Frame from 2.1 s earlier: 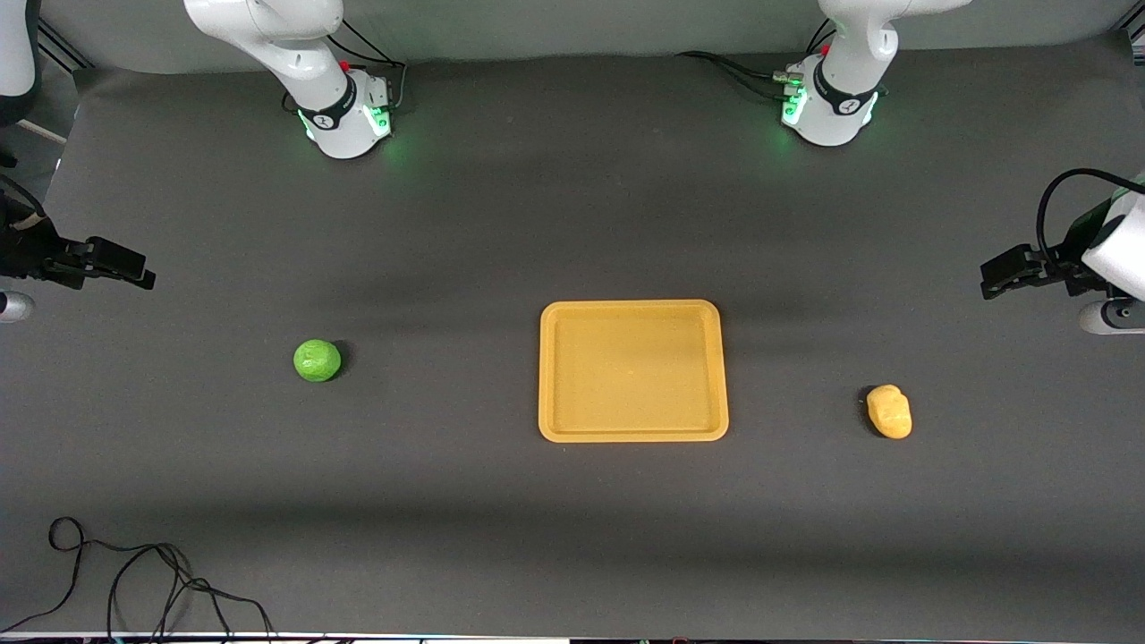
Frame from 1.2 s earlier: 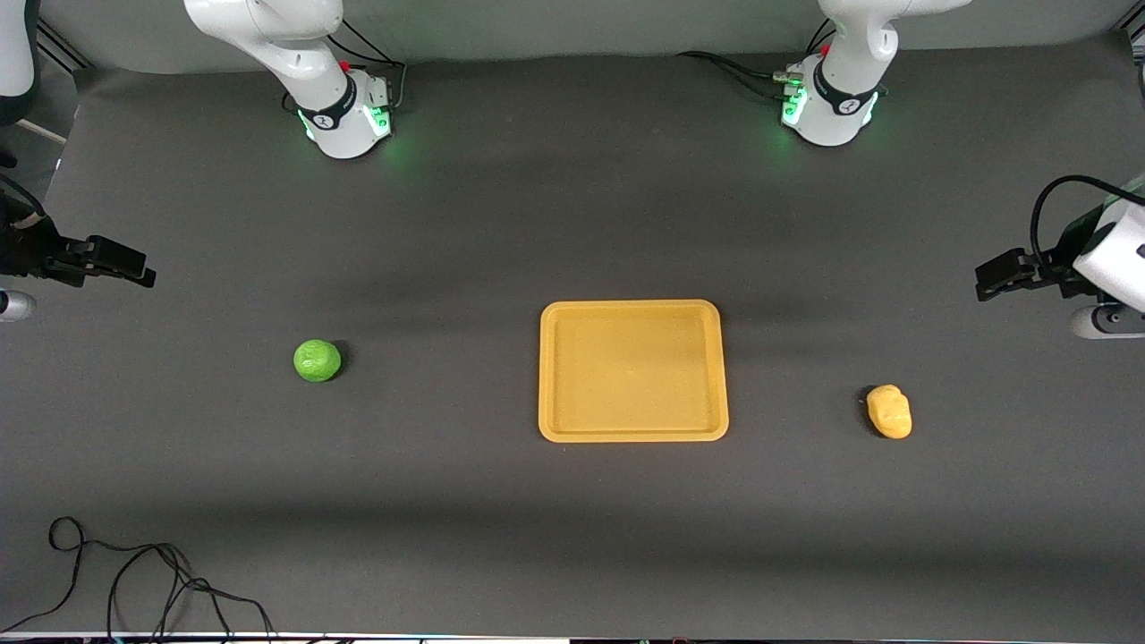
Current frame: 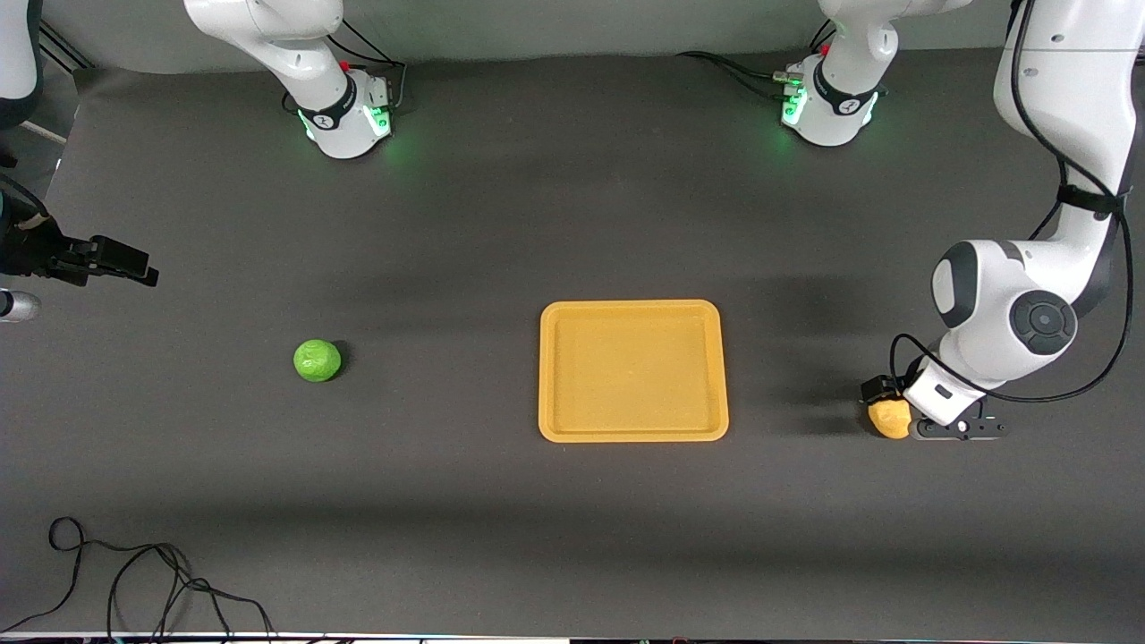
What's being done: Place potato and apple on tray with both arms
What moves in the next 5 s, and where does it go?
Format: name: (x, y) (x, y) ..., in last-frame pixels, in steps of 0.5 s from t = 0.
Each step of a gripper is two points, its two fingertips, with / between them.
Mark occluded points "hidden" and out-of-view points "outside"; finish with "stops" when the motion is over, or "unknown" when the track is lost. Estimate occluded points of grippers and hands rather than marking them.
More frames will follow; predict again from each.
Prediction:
yellow potato: (889, 411) (889, 411) (890, 409) (882, 391) (842, 354) (742, 352) hidden hidden hidden hidden hidden
green apple: (317, 360) (317, 360) (317, 360) (317, 360) (317, 360) (317, 360) (317, 360) (317, 360) (315, 359) (307, 354) (290, 344)
robot's left gripper: (871, 400)/(923, 399) (871, 415)/(921, 414) (872, 416)/(904, 415) (870, 395)/(905, 394) (820, 353)/(860, 356) (719, 359)/(756, 360) (686, 376)/(719, 375) (682, 377)/(714, 376) (678, 374)/(710, 371) (676, 376)/(723, 371) (727, 369)/(781, 359)
robot's right gripper: (89, 279)/(153, 279) (106, 280)/(169, 279) (135, 285)/(198, 282) (141, 279)/(203, 278) (150, 277)/(212, 279) (188, 303)/(245, 304) (240, 331)/(290, 332) (275, 359)/(320, 361) (287, 360)/(331, 362) (295, 360)/(328, 361) (272, 351)/(308, 353)

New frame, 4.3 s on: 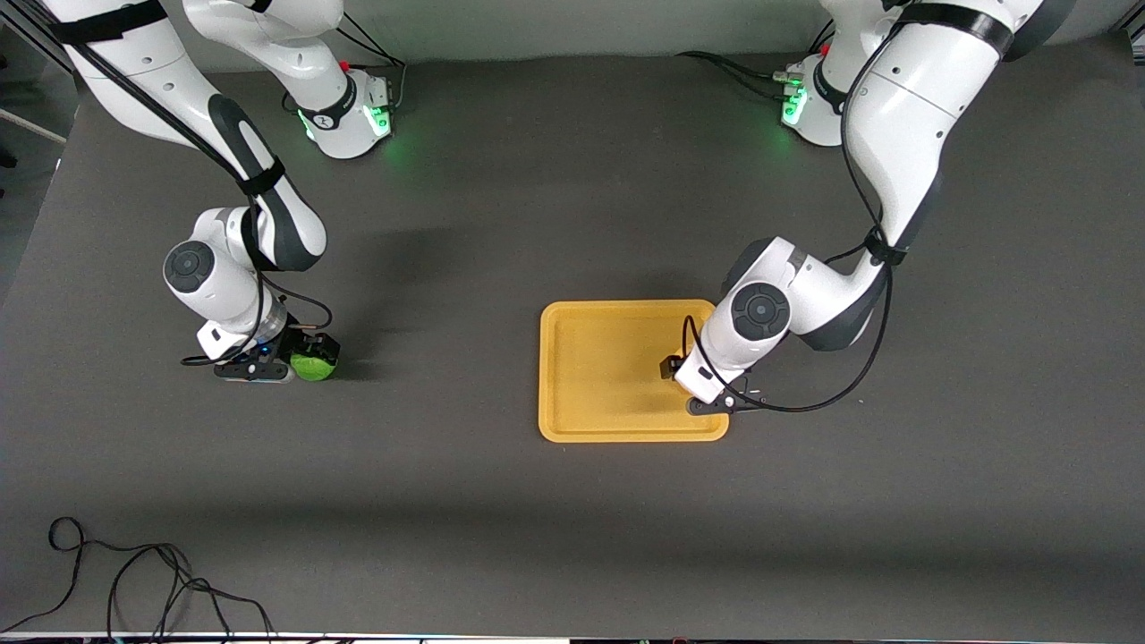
green apple: (313, 358) (297, 348) (280, 337) (267, 329) hidden hidden hidden (621, 365) stops
robot's left gripper: (675, 375)/(720, 370) (695, 373)/(745, 367) (802, 354)/(864, 347) (917, 303)/(985, 296) (945, 276)/(1015, 269) (963, 267)/(1033, 264) (943, 257)/(1013, 257) (943, 257)/(1013, 256) (965, 252)/(1040, 251) stops
robot's right gripper: (290, 359)/(332, 361) (287, 357)/(321, 358) (231, 338)/(272, 339) (276, 333)/(324, 332) (480, 326)/(526, 333) (598, 326)/(640, 331) (601, 355)/(638, 359) (602, 364)/(639, 368) (597, 366)/(645, 370) (582, 357)/(634, 365) (475, 332)/(539, 341)

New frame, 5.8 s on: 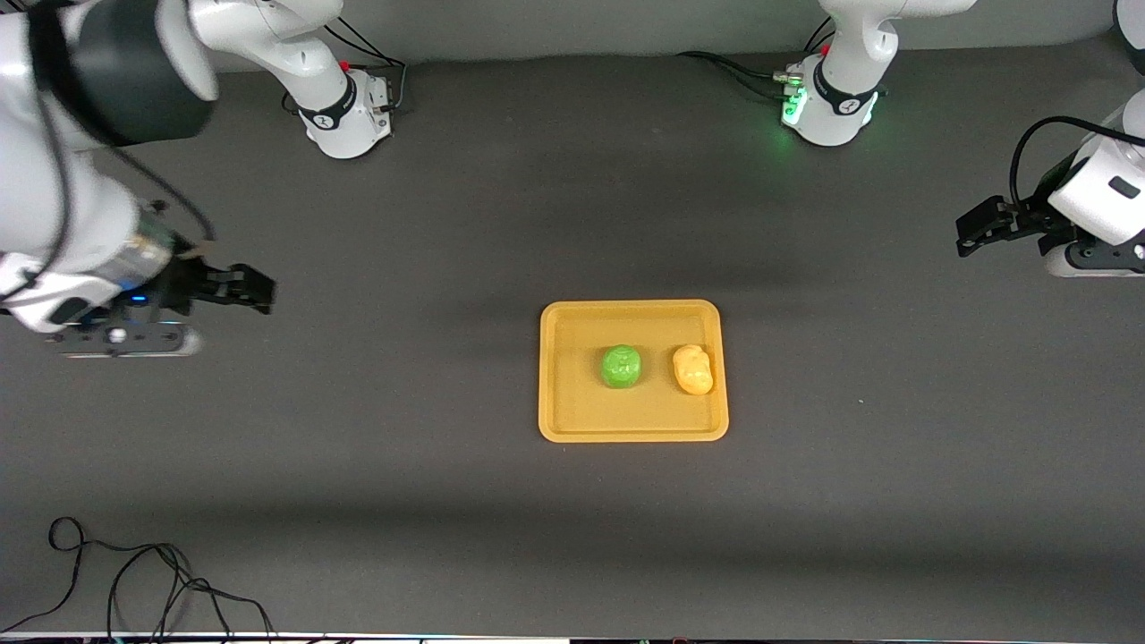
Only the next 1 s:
robot's right gripper: (186, 308)/(259, 307) (87, 284)/(156, 285) (85, 281)/(153, 282)

